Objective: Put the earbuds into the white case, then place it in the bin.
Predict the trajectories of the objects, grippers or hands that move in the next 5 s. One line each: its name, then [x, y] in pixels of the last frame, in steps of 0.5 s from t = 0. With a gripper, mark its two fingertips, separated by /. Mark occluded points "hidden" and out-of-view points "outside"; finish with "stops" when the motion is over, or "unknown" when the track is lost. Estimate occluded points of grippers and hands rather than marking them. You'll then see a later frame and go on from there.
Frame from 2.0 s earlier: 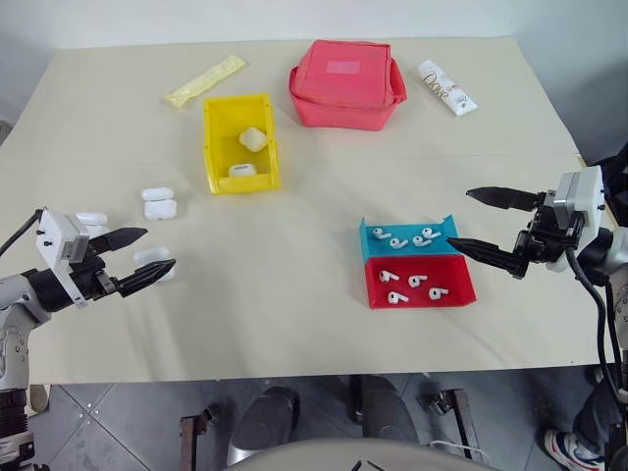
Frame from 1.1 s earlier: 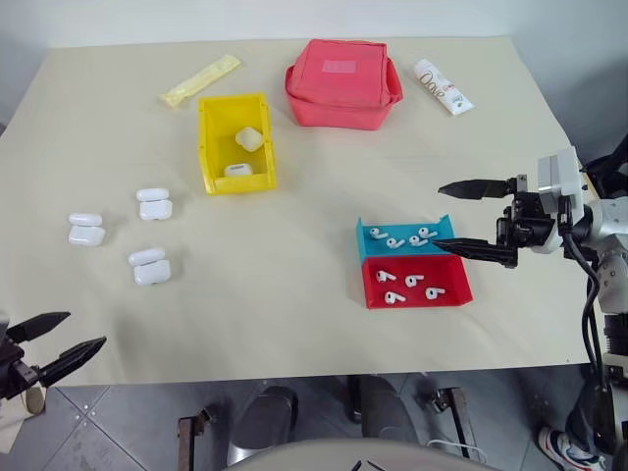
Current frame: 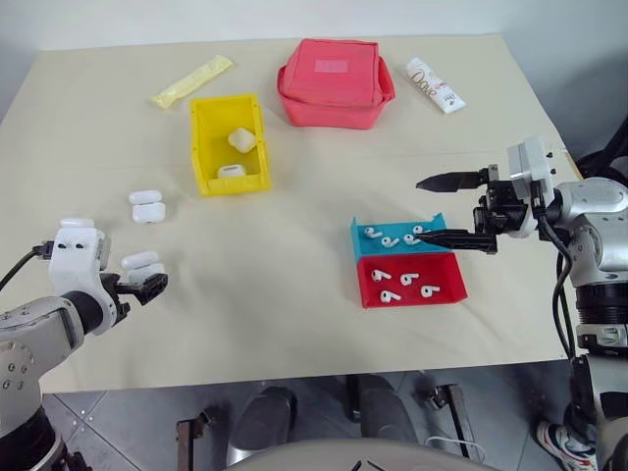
white earbud case: [143, 269] [144, 269] [144, 270] [143, 270] [143, 269] [155, 243] [212, 206] [274, 213] [285, 224] [296, 235] [302, 246]
left gripper: [114, 267]/[167, 278] [123, 265]/[178, 269] [124, 271]/[180, 274] [124, 272]/[179, 275] [125, 272]/[174, 272] [139, 247]/[179, 250] [199, 204]/[233, 226] [268, 201]/[290, 242] [281, 212]/[298, 253] [294, 222]/[306, 265] [299, 232]/[314, 275]
right gripper: [416, 185]/[413, 235] [413, 188]/[412, 238] [412, 191]/[412, 241] [411, 193]/[411, 243] [408, 193]/[410, 244] [412, 190]/[413, 242] [424, 196]/[420, 247] [442, 216]/[431, 267] [465, 234]/[447, 283] [489, 252]/[462, 300] [458, 255]/[435, 296]

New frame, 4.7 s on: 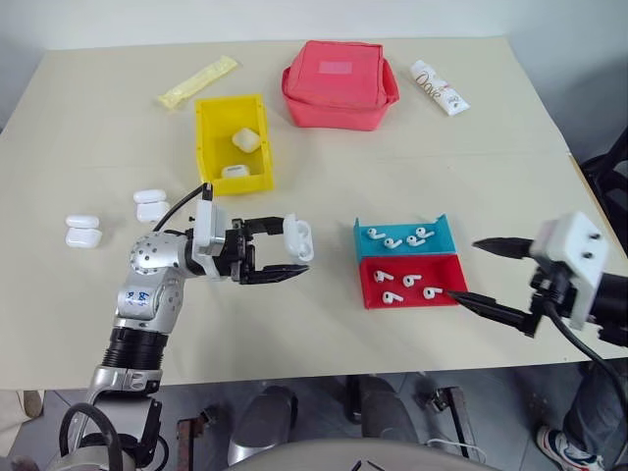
white earbud case: [298, 238] [304, 251] [308, 260] [308, 264] [309, 267] [310, 270] [310, 271] [313, 269] [324, 257] [335, 246] [341, 246]
white earbud: [432, 292] [435, 294] [438, 294] [438, 294] [437, 294] [437, 294] [437, 294] [427, 276] [397, 235] [361, 217] [344, 225]
left gripper: [296, 225]/[309, 268] [300, 236]/[317, 280] [302, 245]/[322, 288] [303, 249]/[323, 291] [304, 253]/[324, 295] [305, 256]/[325, 298] [305, 257]/[325, 300] [308, 254]/[328, 297] [320, 242]/[337, 287] [333, 229]/[347, 277] [338, 229]/[353, 278]
right gripper: [472, 244]/[444, 292] [449, 262]/[429, 298] [435, 274]/[422, 300] [435, 278]/[427, 298] [437, 281]/[432, 299] [440, 284]/[436, 301] [439, 287]/[437, 300] [426, 270]/[424, 281] [393, 226]/[387, 241] [359, 206]/[353, 223] [342, 215]/[337, 232]

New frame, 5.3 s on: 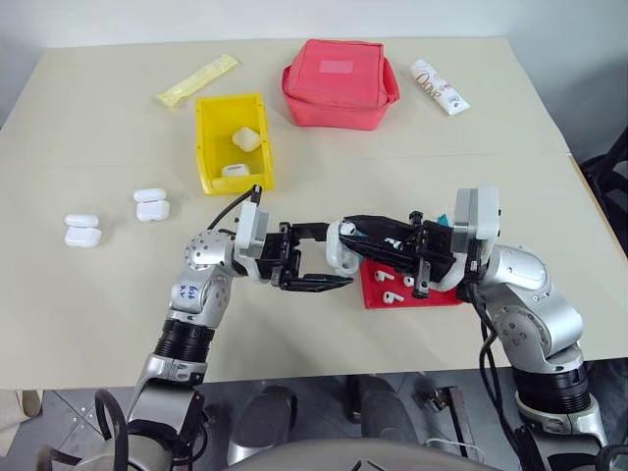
white earbud case: [342, 247] [344, 249] [339, 244] [341, 238] [335, 230] [305, 212] [295, 206] [300, 223] [300, 228] stops
white earbud: [345, 229] [350, 235] [346, 234] [348, 227] [342, 220] [308, 202] [298, 195] [303, 212] [303, 217] stops
left gripper: [339, 232]/[354, 281] [341, 233]/[354, 281] [337, 229]/[351, 275] [338, 223]/[354, 269] [331, 217]/[349, 260] [300, 203]/[320, 238] [291, 196]/[311, 230] [296, 212]/[317, 249] [295, 217]/[316, 255] [292, 219]/[314, 255] [290, 221]/[312, 256]
right gripper: [343, 219]/[339, 236] [348, 225]/[344, 242] [344, 223]/[338, 261] [362, 207]/[352, 244] [406, 209]/[393, 243] [519, 267]/[494, 288] [492, 232]/[469, 258] [410, 206]/[398, 231] [390, 209]/[383, 234] [382, 211]/[374, 235] [372, 210]/[364, 233]

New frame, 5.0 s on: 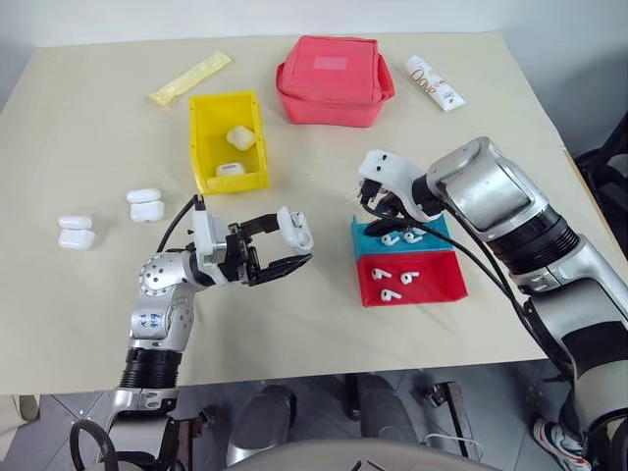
right gripper: [372, 210]/[364, 233] [370, 221]/[362, 240] [369, 222]/[361, 235] [368, 221]/[362, 232] [368, 221]/[362, 230] [370, 222]/[364, 232] [366, 203]/[351, 229] [397, 208]/[391, 227] [393, 223]/[386, 244] [385, 235]/[378, 253] [385, 239]/[379, 255]

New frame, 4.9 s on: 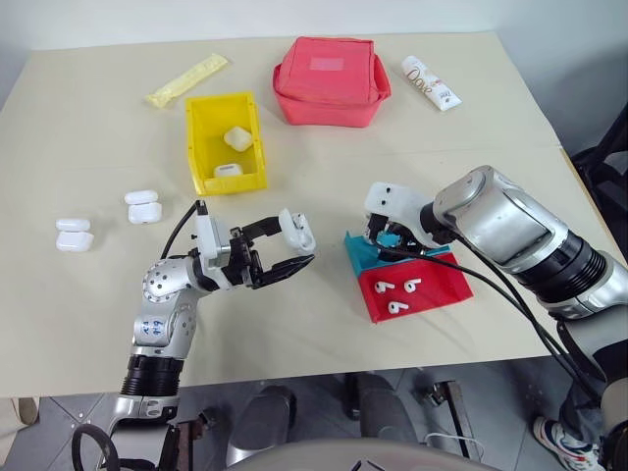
white earbud case: [297, 232] [297, 232] [299, 229] [321, 233] [338, 227] [341, 225] [341, 229] [341, 232] [343, 229] [347, 227] [350, 225]
white earbud: [299, 221] [299, 221] [302, 218] [325, 222] [344, 215] [348, 214] [347, 219] [348, 222] [350, 220] [354, 218] [358, 217]
white earbud: [385, 249] hidden hidden [371, 189] [341, 209] [341, 229] [342, 233] [346, 235] [354, 235] stops
left gripper: [292, 223]/[315, 256] [292, 223]/[315, 256] [294, 220]/[317, 254] [317, 221]/[335, 259] [335, 212]/[348, 256] [338, 210]/[351, 254] [338, 215]/[351, 258] [339, 219]/[352, 261] [341, 215]/[353, 258] [346, 213]/[353, 255] [351, 211]/[353, 251]
right gripper: [385, 239]/[379, 256] [385, 239]/[380, 251] [387, 232]/[382, 241] [370, 183]/[364, 197] [344, 203]/[338, 217] [344, 224]/[336, 235] [346, 229]/[337, 237] [353, 232]/[339, 242] [366, 229]/[346, 243] [376, 216]/[363, 226] [386, 203]/[380, 210]

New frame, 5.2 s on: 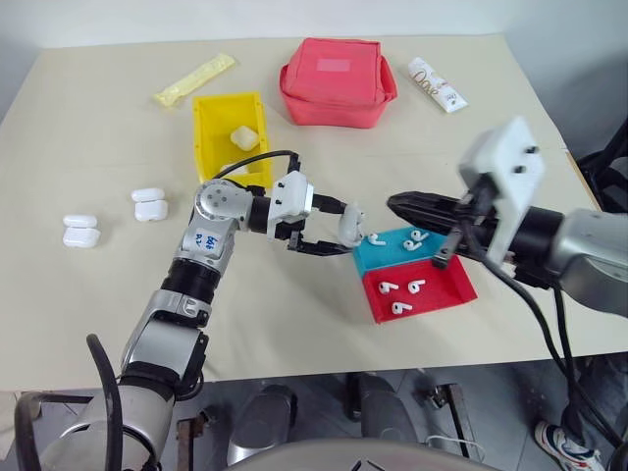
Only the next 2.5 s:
white earbud case: [351, 225] [356, 227] [345, 214] [295, 161] [247, 123] [238, 143]
left gripper: [353, 210]/[353, 249] [357, 210]/[356, 249] [343, 197]/[346, 236] [288, 149]/[304, 182] [238, 106]/[267, 135] [235, 111]/[266, 145]
right gripper: [390, 198]/[387, 203] [348, 209]/[346, 213] [372, 220]/[368, 228] [424, 219]/[410, 245] [448, 214]/[425, 257] [449, 210]/[426, 254]

